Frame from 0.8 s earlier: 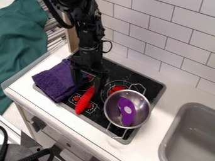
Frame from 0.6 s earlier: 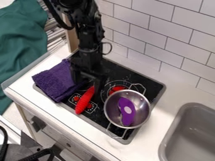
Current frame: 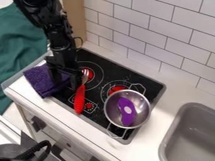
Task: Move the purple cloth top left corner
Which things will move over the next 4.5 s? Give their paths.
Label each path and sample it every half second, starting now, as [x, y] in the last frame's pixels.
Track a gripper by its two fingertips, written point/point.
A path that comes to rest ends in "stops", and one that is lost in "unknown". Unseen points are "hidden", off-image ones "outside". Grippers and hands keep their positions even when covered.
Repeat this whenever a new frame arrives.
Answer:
purple cloth: [50, 78] [50, 78] [50, 78] [50, 78] [57, 71] [75, 65] [106, 65] stops
red-handled fork: [81, 91] [81, 91] [81, 91] [81, 91] [82, 91] [86, 92] [96, 94] stops
black robot gripper: [56, 83]/[75, 91] [53, 75]/[72, 86] [47, 67]/[65, 77] [46, 67]/[62, 75] [53, 63]/[70, 70] [72, 57]/[88, 64] [104, 54]/[120, 63] [102, 55]/[120, 63] [99, 47]/[117, 57] [96, 41]/[116, 53]

